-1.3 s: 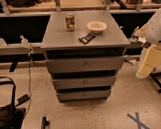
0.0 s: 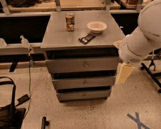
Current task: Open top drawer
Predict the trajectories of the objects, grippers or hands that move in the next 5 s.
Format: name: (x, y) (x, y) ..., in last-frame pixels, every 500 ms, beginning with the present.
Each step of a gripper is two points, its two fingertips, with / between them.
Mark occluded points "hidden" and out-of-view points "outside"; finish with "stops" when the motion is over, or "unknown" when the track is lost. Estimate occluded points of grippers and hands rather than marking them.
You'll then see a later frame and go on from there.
robot gripper with yellow fingers: (114, 44)/(119, 83) (110, 46)/(116, 84) (104, 53)/(110, 89) (97, 58)/(103, 91) (92, 54)/(98, 84) (89, 53)/(94, 80) (90, 54)/(95, 80) (91, 55)/(96, 79) (92, 56)/(96, 75) (93, 57)/(97, 75) (94, 59)/(97, 75)

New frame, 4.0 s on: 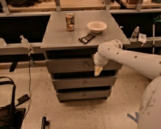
gray top drawer: (85, 61) (85, 62) (85, 62) (86, 63) (86, 63) (86, 63) (86, 63) (86, 63) (86, 64) (86, 66) (87, 69)
robot gripper with yellow fingers: (92, 56)/(96, 75) (93, 57)/(97, 75) (94, 59)/(97, 75) (96, 63)/(99, 76) (97, 64)/(100, 77) (96, 60)/(100, 74) (94, 57)/(97, 70) (92, 59)/(95, 70) (91, 60)/(94, 72) (92, 63)/(95, 75) (94, 70)/(98, 81)

